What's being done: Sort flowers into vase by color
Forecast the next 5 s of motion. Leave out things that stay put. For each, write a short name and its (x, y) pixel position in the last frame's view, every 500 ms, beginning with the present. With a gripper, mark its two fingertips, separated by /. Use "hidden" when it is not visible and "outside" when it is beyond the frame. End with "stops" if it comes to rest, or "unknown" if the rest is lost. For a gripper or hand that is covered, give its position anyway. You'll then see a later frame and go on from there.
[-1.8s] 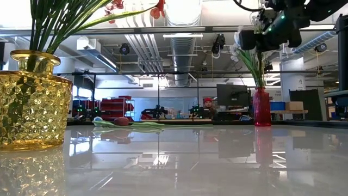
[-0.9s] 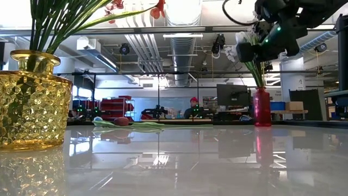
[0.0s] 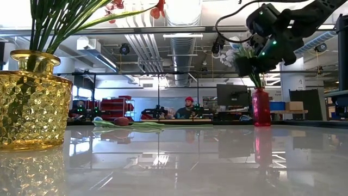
white tulip: (115, 125) (115, 125) (115, 125) (115, 125) (115, 125) (115, 125) (115, 125) (115, 125) (114, 125) (110, 123) (102, 116)
robot's left gripper: outside outside (129, 3)/outside (133, 12)/(137, 9) (133, 22)/(137, 19) (130, 44)/(133, 42) (123, 79)/(120, 78) (111, 105)/(107, 107) (106, 121)/(102, 123) (104, 126)/(101, 128) (98, 124)/(98, 124)
robot's right gripper: (255, 78)/(256, 78) (253, 79)/(258, 78) (255, 73)/(265, 71) (256, 72)/(269, 72) (254, 70)/(268, 71) (259, 75)/(272, 76) (257, 80)/(270, 84) (257, 82)/(269, 86) (255, 81)/(267, 85) (256, 81)/(267, 85) (276, 83)/(288, 87)

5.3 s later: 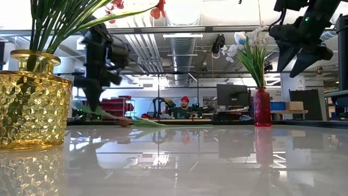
white tulip: (97, 112) (101, 113) (102, 124) (102, 124) (102, 124) (102, 124) (102, 124) (102, 124) (103, 124) (103, 124) (113, 124)
robot's left gripper: (93, 112)/(93, 112) (109, 78)/(109, 78) (113, 73)/(113, 73) (127, 49)/(127, 49) (131, 33)/(131, 33) (132, 31)/(132, 31) (129, 30)/(129, 30) (131, 27)/(131, 27) stops
robot's right gripper: (282, 79)/(294, 84) (277, 75)/(287, 80) (259, 62)/(263, 70) (212, 65)/(214, 70) (162, 76)/(164, 75) (139, 106)/(144, 104) (132, 118)/(137, 117) (131, 112)/(136, 111) (128, 130)/(134, 127) (136, 134)/(137, 133) (155, 129)/(155, 129)

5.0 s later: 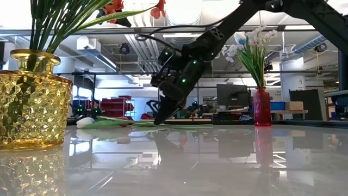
white tulip: (113, 124) (113, 124) (113, 124) (122, 90) (152, 46) (176, 19) (190, 6) (182, 6) (176, 7) (173, 10) (171, 14)
robot's left gripper: (132, 27)/(132, 27) (132, 27)/(132, 27) (132, 27)/(132, 27) (133, 24)/(133, 24) (140, 9)/(140, 9) outside outside outside outside outside (173, 12)/(173, 12)
robot's right gripper: (155, 129)/(155, 129) (134, 112)/(137, 113) (130, 132)/(133, 131) (135, 106)/(135, 106) (169, 57)/(169, 57) (200, 16)/(200, 16) outside outside (170, 0)/(170, 1) (171, 9)/(172, 14) outside/(178, 6)

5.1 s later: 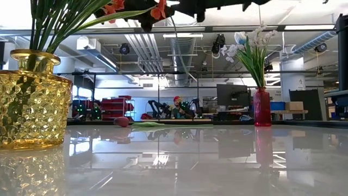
white tulip: (170, 15) (172, 13) (173, 10) (203, 5) (234, 9) (263, 14) (280, 18) (276, 24) (273, 29) (271, 34) (270, 34)
robot's left gripper: (175, 13)/(175, 13) (178, 14)/(178, 14) (178, 11)/(178, 9) (171, 7)/(169, 0) outside outside outside outside outside (143, 22)/(143, 19) (141, 31)/(139, 29)
robot's right gripper: (171, 0)/(174, 8) (160, 5)/(164, 11) (164, 5)/(164, 5) outside (231, 13)/(232, 14) (260, 15)/(260, 15) (276, 12)/(276, 12) (271, 25)/(272, 25) (269, 30)/(270, 30) stops

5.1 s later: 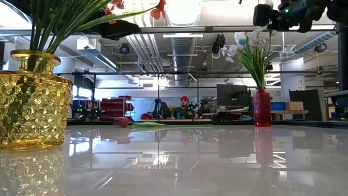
white tulip: (270, 34) (270, 36) (270, 36) (269, 37) (269, 37) (269, 38) (267, 36) (265, 29) (265, 26) stops
robot's left gripper: (141, 31)/(139, 29) (137, 33)/(134, 31) (128, 21)/(130, 20) (127, 50)/(127, 49) (131, 57)/(130, 56) (130, 50)/(131, 49) (133, 63)/(133, 61) (137, 64)/(137, 62) (138, 61)/(138, 59) stops
robot's right gripper: (269, 29)/(270, 29) (269, 31)/(269, 31) (269, 31)/(269, 31) (268, 32)/(269, 32) (268, 32)/(269, 32) (268, 33)/(268, 34) (268, 34)/(268, 34) (264, 29)/(264, 29) (265, 21)/(265, 21) (266, 17)/(266, 18) (265, 17)/(266, 17)

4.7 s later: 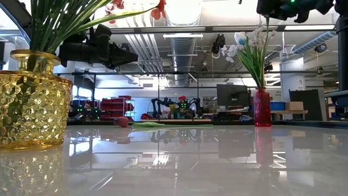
white tulip: (267, 23) (266, 26) (266, 26) (267, 26) (268, 26) (268, 26) (267, 27) (269, 27) (271, 28) (275, 27) (288, 14)
robot's left gripper: (138, 60)/(138, 58) (138, 60)/(138, 58) (138, 61)/(138, 59) (138, 59)/(138, 57) (140, 52)/(141, 50) (141, 52)/(141, 50) (140, 52)/(141, 50) (143, 38)/(143, 35) outside outside outside
robot's right gripper: (266, 16)/(267, 16) (264, 19)/(264, 19) (264, 19)/(264, 19) (264, 19)/(265, 19) (266, 18)/(266, 18) (265, 18)/(266, 18) (265, 19)/(265, 19) (267, 16)/(268, 16) (268, 22)/(268, 22) (265, 28)/(266, 28) (284, 12)/(284, 12)

